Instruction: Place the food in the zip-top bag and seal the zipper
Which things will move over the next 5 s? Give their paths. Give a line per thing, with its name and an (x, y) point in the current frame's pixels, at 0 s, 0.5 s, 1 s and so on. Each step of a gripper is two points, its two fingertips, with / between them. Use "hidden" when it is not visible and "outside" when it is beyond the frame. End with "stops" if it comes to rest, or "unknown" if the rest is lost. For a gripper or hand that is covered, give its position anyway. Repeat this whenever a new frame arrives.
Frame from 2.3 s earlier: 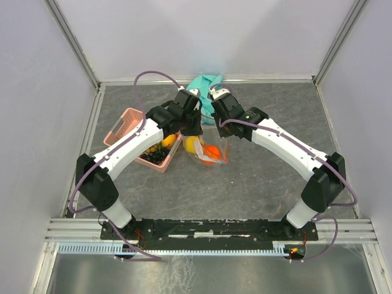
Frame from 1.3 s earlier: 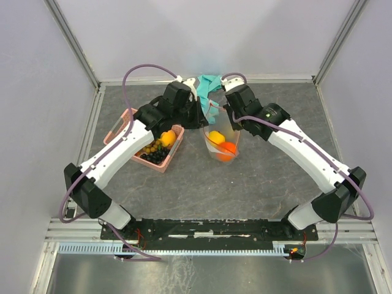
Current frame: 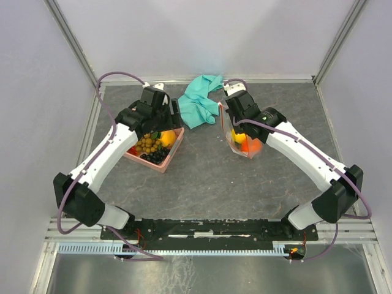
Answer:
clear zip-top bag: (240, 132) (240, 133) (239, 133) (239, 133) (239, 133) (238, 133) (236, 134) (232, 136) (226, 138) (221, 139) (220, 140)
yellow lemon: (238, 135) (238, 135) (238, 135) (238, 135) (238, 135) (237, 135) (236, 135) (230, 137) (223, 138) stops
bright orange fruit: (251, 145) (251, 145) (250, 145) (250, 145) (250, 145) (250, 145) (249, 146) (243, 149) (236, 152) (232, 154) (232, 156)
yellow-orange peach: (168, 138) (168, 138) (168, 138) (168, 138) (168, 138) (166, 133) (165, 127) (184, 123) (206, 122) (209, 130) (212, 143)
robot's left gripper: (166, 127)/(183, 123) (163, 131)/(179, 129) (156, 131)/(173, 129) (160, 137)/(177, 135) (162, 140)/(179, 138) (162, 137)/(177, 134) (154, 126)/(171, 123) (181, 119)/(197, 118) (203, 122)/(218, 122) (199, 130)/(216, 129) (199, 133)/(217, 131)
robot's right gripper: (241, 123)/(241, 123) (240, 125)/(240, 125) (239, 125)/(239, 125) (239, 125)/(239, 125) (238, 125)/(238, 125) (238, 126)/(238, 126) (235, 125)/(235, 125) (230, 125)/(230, 125) (224, 127)/(224, 127) (221, 127)/(221, 127) (219, 127)/(219, 127)

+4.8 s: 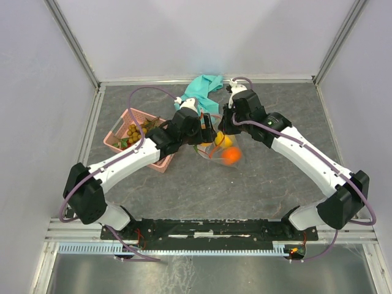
clear zip-top bag: (219, 140) (220, 140) (221, 139) (222, 139) (213, 143) (204, 147) (209, 143) (215, 138) (218, 132) (217, 141) (218, 135)
yellow lemon: (224, 140) (227, 140) (227, 140) (228, 140) (210, 144) (189, 149) (198, 143) (209, 137) (211, 131) (212, 138) (213, 133)
bright orange fruit: (231, 156) (232, 156) (233, 156) (235, 156) (220, 160) (203, 164) (209, 162) (216, 159) (218, 153) stops
yellow-orange peach: (206, 137) (217, 148) (219, 146) (221, 145) (214, 145) (206, 145) (210, 143) (216, 142) (218, 138) stops
robot's left gripper: (198, 136)/(215, 134) (198, 134)/(218, 132) (185, 135)/(205, 132) (197, 140)/(199, 140) (207, 130)/(207, 130) (200, 143)/(200, 143) (200, 135)/(200, 135) (203, 139)/(203, 139) (206, 130)/(206, 130) (207, 146)/(207, 146) (206, 131)/(206, 131)
robot's right gripper: (220, 127)/(220, 127) (219, 127)/(219, 127) (219, 127)/(219, 127) (220, 127)/(220, 127) (227, 126)/(227, 126) (219, 138)/(219, 138) (227, 124)/(227, 124) (229, 127)/(229, 127) (230, 117)/(230, 117) (230, 133)/(230, 133) (235, 124)/(235, 124)

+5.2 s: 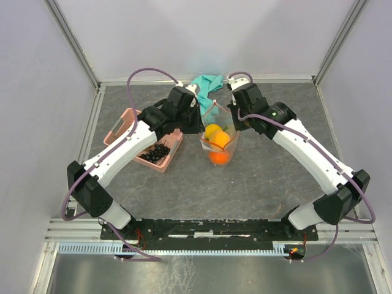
clear zip-top bag: (219, 134) (227, 136) (236, 138) (235, 138) (235, 138) (235, 138) (235, 138) (235, 138) (234, 139) (233, 140) (229, 139)
yellow lemon: (213, 132) (223, 133) (228, 136) (228, 137) (228, 137) (228, 137) (228, 137) (228, 137) (228, 138) (226, 138) (223, 136)
bright orange fruit: (219, 156) (235, 154) (246, 155) (243, 156) (244, 156) (244, 156) (244, 156) (244, 156) (243, 156) (243, 157) (239, 155)
yellow-orange peach: (219, 140) (232, 141) (237, 143) (232, 145) (231, 145) (231, 145) (231, 145) (231, 146) (230, 146) (228, 148) (225, 147)
dark grape bunch: (156, 153) (156, 153) (156, 153) (156, 153) (156, 153) (156, 154) (160, 152) (160, 140) (172, 126) (197, 115) (212, 117)
robot's left gripper: (204, 129)/(204, 129) (198, 127)/(204, 127) (161, 125)/(177, 123) (156, 140)/(170, 140) (156, 148)/(168, 149) (157, 151)/(168, 152) (162, 147)/(163, 148) (159, 132)/(159, 132) (165, 112)/(166, 112) (199, 105)/(199, 105) (213, 110)/(214, 110)

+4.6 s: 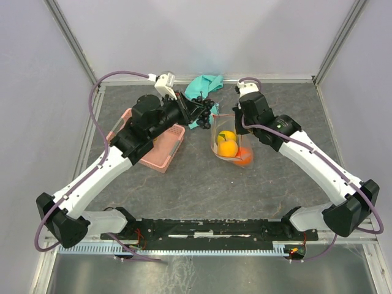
clear zip-top bag: (232, 140) (229, 139) (230, 138) (229, 138) (227, 137) (226, 136) (225, 135) (224, 136) (224, 137) (222, 135) (220, 135)
yellow lemon: (226, 138) (223, 135) (225, 135) (225, 135) (225, 134) (224, 134) (223, 133) (223, 131) (222, 130) hidden hidden
bright orange fruit: (243, 157) (239, 154) (241, 152) (240, 152) (239, 152) (237, 152) (235, 152) (237, 151) (238, 149) hidden hidden
yellow-orange peach: (227, 148) (224, 147) (225, 147) (224, 146) (223, 145) (222, 144) (221, 144) (220, 144) (219, 143) (213, 144) (208, 144)
dark grape bunch: (205, 112) (214, 119) (218, 122) (220, 122) (219, 127) (219, 132) (219, 137) (222, 143) (224, 149) (220, 151) (216, 153)
robot's left gripper: (204, 106)/(205, 106) (214, 112)/(215, 112) (220, 115)/(220, 115) (219, 112)/(219, 112) (217, 112)/(218, 112) (214, 129)/(214, 129) (221, 130)/(222, 129) (221, 134)/(231, 130) (201, 134)/(214, 130) (205, 146)/(206, 146) (216, 133)/(216, 133)

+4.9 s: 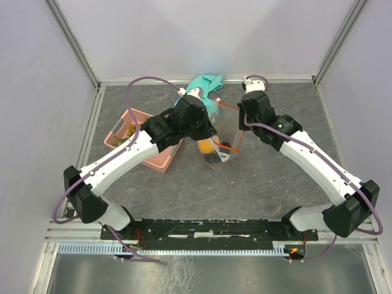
clear zip-top bag: (220, 134) (219, 137) (223, 136) (225, 135) (226, 133) (233, 131) (236, 131) stops
yellow lemon: hidden (204, 140) (211, 136) (218, 133) (225, 130) (233, 128) stops
bright orange fruit: hidden hidden hidden (226, 159) (232, 155) (240, 154) stops
yellow-orange peach: (207, 144) (210, 145) (215, 143) (220, 140) (222, 138) (229, 137) stops
dark grape bunch: (216, 153) (217, 155) (220, 155) (224, 154) (230, 152) (238, 150) stops
red cherry cluster with leaves: (129, 147) hidden hidden hidden hidden (129, 147) (129, 147) (129, 147) (129, 147) (123, 143) (138, 131)
robot's left gripper: (216, 132)/(216, 132) (214, 135)/(214, 135) (211, 134)/(211, 134) (208, 131)/(208, 131) (201, 129)/(203, 129) (166, 126)/(176, 122) (123, 130)/(134, 122) (112, 140)/(120, 134) (118, 143)/(119, 142) (117, 135)/(117, 135) (125, 120)/(125, 120)

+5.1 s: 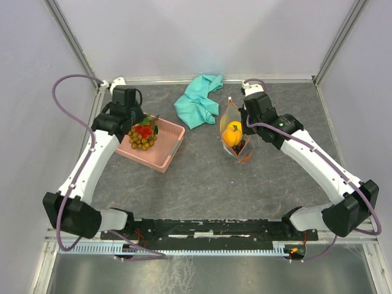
clear zip-top bag: (236, 131) (236, 131) (236, 131) (234, 132) (232, 134) (232, 135) (232, 135) (232, 134) (232, 134) (227, 134) (223, 134)
yellow lemon: (235, 129) (235, 129) (235, 129) (234, 130) (233, 131) (235, 133) (236, 134) (238, 134) (238, 135) (226, 138) (214, 141)
bright orange fruit: (243, 153) (243, 153) (243, 153) (243, 153) (242, 154) (242, 156) (241, 157) (241, 157) (241, 157) (231, 159) (221, 161)
yellow-orange peach: (232, 137) (232, 137) (230, 137) (229, 139) (227, 140) (229, 139) (229, 139) (229, 139) (228, 139) (225, 138) (222, 138)
dark grape bunch: (238, 148) (238, 148) (238, 148) (237, 150) (237, 151) (237, 152) (236, 152) (236, 152) (236, 153) (227, 154) (218, 156)
red cherry cluster with leaves: (143, 127) (188, 115) (223, 118) (228, 127) (227, 127) (227, 126) (226, 126) (225, 126) stops
robot's left gripper: (139, 114)/(139, 114) (182, 101)/(182, 101) (219, 103)/(219, 103) (229, 114)/(229, 114) (229, 113)/(229, 113) (226, 110)/(233, 113) (214, 110)/(228, 114) (206, 130)/(214, 130) (207, 139)/(216, 139) (213, 140)/(213, 140) (218, 128)/(218, 128)
robot's right gripper: (245, 125)/(245, 125) (244, 125)/(244, 125) (243, 125)/(243, 125) (242, 124)/(242, 124) (239, 124)/(239, 124) (238, 125)/(238, 125) (237, 126)/(237, 126) (235, 127)/(235, 127) (234, 128)/(234, 128) (234, 128)/(234, 128) (241, 126)/(241, 126)

